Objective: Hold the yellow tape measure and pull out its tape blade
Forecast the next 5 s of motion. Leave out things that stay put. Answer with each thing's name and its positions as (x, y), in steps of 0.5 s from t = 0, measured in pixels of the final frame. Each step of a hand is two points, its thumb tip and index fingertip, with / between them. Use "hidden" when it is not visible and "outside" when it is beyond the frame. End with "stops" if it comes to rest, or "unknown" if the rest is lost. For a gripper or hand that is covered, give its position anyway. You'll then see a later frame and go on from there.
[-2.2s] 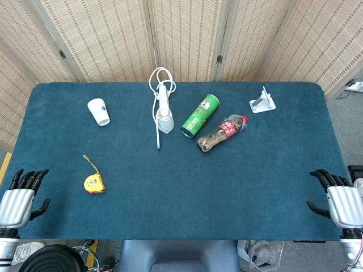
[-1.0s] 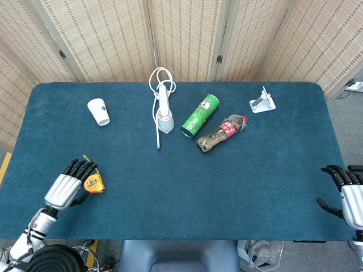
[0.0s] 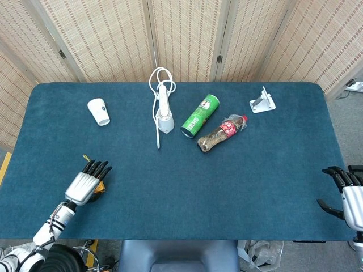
yellow tape measure: (94, 184) (97, 181) (97, 181) (97, 181) (98, 181) (97, 181) (97, 181) (99, 180) (103, 179) (112, 176) (122, 171)
left robot hand: (101, 192)/(112, 167) (107, 184)/(118, 157) (103, 181)/(113, 155) (90, 190)/(103, 165) (92, 189)/(105, 168) (90, 188)/(101, 169) (90, 187)/(100, 170) (93, 187)/(102, 170) (97, 188)/(104, 170) (107, 185)/(113, 166) (117, 181)/(124, 160)
right robot hand: (318, 200)/(322, 171) (319, 200)/(324, 171) (319, 201)/(323, 171) (317, 201)/(321, 171) (318, 202)/(323, 172) (317, 201)/(322, 171) (317, 201)/(322, 172) (314, 200)/(317, 171) (303, 198)/(303, 168) (279, 195)/(274, 165) (238, 188)/(227, 160)

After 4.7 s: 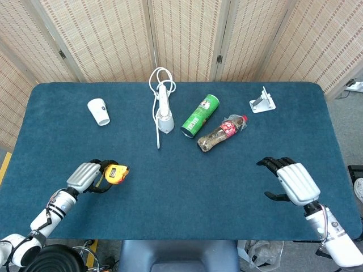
yellow tape measure: (116, 174) (126, 168) (132, 164) (132, 167) (138, 170) (140, 171) (139, 170) (137, 170) stops
left robot hand: (111, 184)/(118, 164) (121, 179)/(128, 158) (128, 175)/(134, 153) (128, 178)/(134, 156) (133, 181)/(139, 159) (135, 182)/(142, 160) (135, 181)/(141, 159) (133, 180)/(139, 159) stops
right robot hand: (265, 193)/(257, 164) (221, 185)/(207, 158) (193, 183)/(179, 162) (182, 180)/(170, 162) (167, 176)/(156, 157) (161, 178)/(150, 159) (161, 179)/(151, 162) (161, 179)/(154, 166) (160, 178)/(157, 167) (158, 174)/(158, 167) (157, 169)/(159, 166)

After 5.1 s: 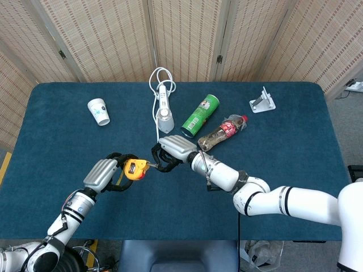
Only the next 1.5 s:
yellow tape measure: (136, 169) (129, 168) (119, 166) (111, 165)
left robot hand: (132, 180)/(138, 158) (126, 179)/(131, 158) (116, 177)/(120, 157) (108, 176)/(112, 156)
right robot hand: (157, 168)/(159, 165) (166, 165)/(168, 163) (183, 160)/(186, 158) (201, 156)/(204, 154)

